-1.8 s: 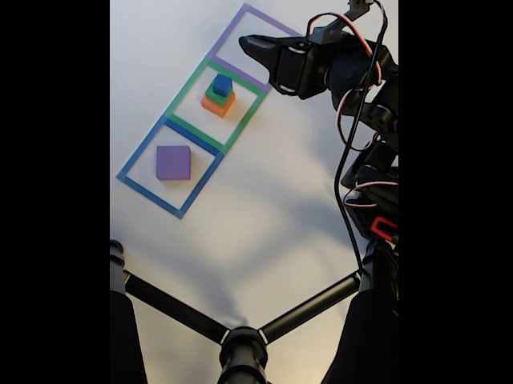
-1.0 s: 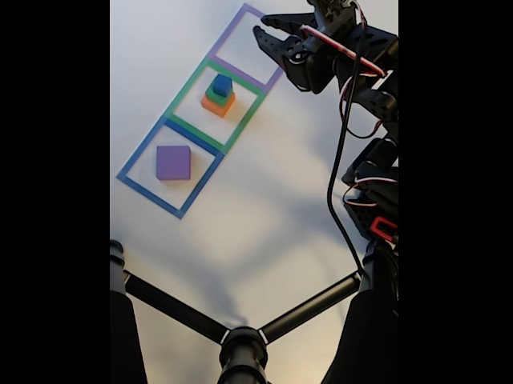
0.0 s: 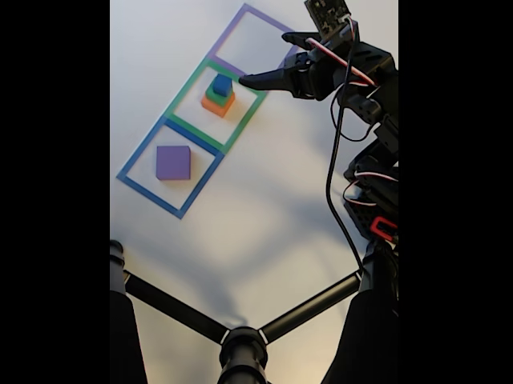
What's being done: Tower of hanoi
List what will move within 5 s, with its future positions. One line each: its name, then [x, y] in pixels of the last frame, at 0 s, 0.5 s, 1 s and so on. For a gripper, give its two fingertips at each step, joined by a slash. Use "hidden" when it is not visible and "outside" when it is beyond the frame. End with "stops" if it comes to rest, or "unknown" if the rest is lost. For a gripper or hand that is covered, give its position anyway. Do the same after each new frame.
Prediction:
black robot gripper: [240, 81]/[283, 36] [231, 95]/[270, 47] [221, 108]/[257, 59] [212, 112]/[245, 61] [204, 113]/[236, 62] [199, 118]/[228, 66] [198, 115]/[225, 69] [200, 110]/[224, 72] [205, 104]/[226, 75] [211, 97]/[227, 76] [214, 92]/[226, 75]

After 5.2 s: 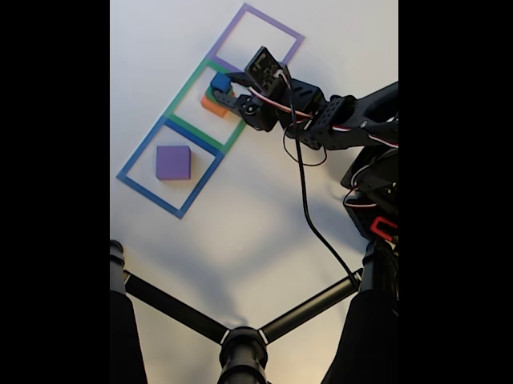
small blue cube: [220, 83] [204, 55] [238, 41] [253, 73] [209, 123] [188, 145] [179, 154] stops
black robot gripper: [213, 91]/[226, 74] [197, 63]/[211, 45] [229, 52]/[246, 30] [247, 87]/[262, 63] [203, 134]/[214, 112] [182, 155]/[191, 134] [174, 163]/[181, 142] [171, 164]/[176, 143] [175, 141]/[181, 121] [184, 106]/[189, 91] [205, 81]/[215, 64]

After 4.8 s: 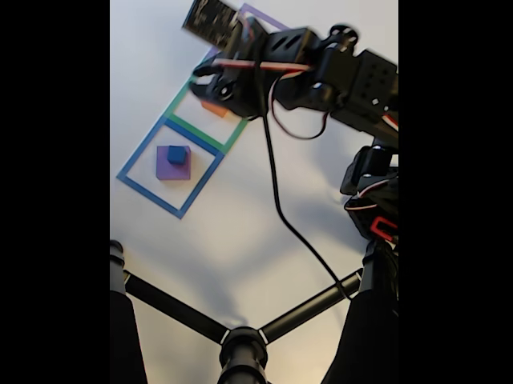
black robot gripper: [190, 85]/[193, 73] [228, 75]/[248, 52] [254, 71]/[288, 37] [229, 92]/[268, 49] [214, 110]/[248, 61] [204, 116]/[235, 67] [198, 119]/[227, 68] [198, 121]/[226, 73] [202, 110]/[226, 74] [208, 100]/[223, 78] [207, 100]/[222, 78]

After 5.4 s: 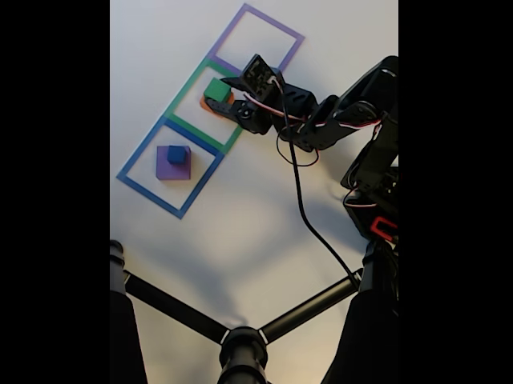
green cube: [217, 92] [211, 69] [253, 43] [294, 16] [310, 5] [286, 16] [267, 27] [266, 37] [265, 41] stops
black robot gripper: [206, 99]/[221, 79] [200, 79]/[216, 57] [242, 51]/[259, 35] [284, 24]/[303, 13] [299, 11]/[319, 3] [274, 21]/[294, 11] [253, 31]/[275, 19] [253, 40]/[274, 28] [250, 45]/[273, 31] [239, 32]/[271, 13] [242, 37]/[269, 14]

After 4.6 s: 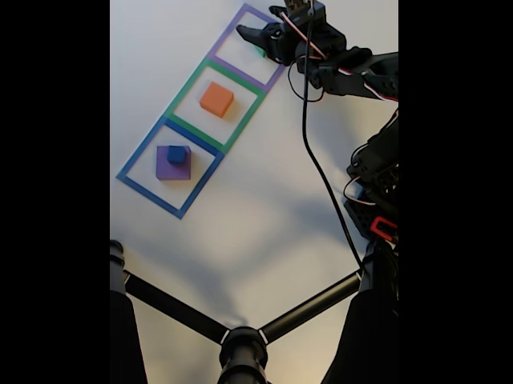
black robot gripper: [237, 28]/[270, 8] [243, 40]/[269, 15] [249, 51]/[268, 23] [225, 112]/[242, 74] [203, 156]/[217, 108] [196, 171]/[208, 116] [191, 182]/[201, 123] [180, 182]/[190, 123] [173, 191]/[180, 133] [174, 197]/[179, 139] [171, 191]/[179, 143]

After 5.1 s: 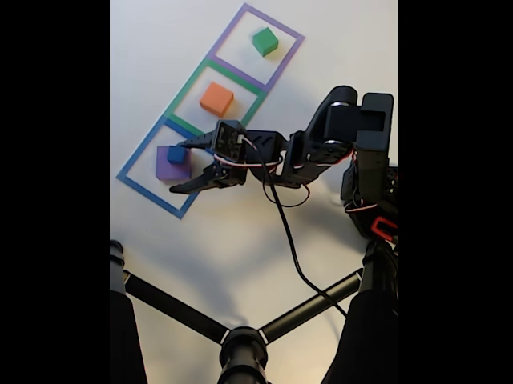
small blue cube: [176, 155] [176, 155] [176, 155] [173, 145] [195, 83] [277, 10] hidden hidden hidden hidden [276, 29]
black robot gripper: [170, 190]/[179, 144] [171, 174]/[179, 145] [172, 166]/[178, 145] [169, 155]/[176, 134] [190, 96]/[204, 74] [269, 26]/[290, 2] outside outside [296, 8]/[315, 4] [280, 22]/[298, 15] [267, 34]/[285, 24]

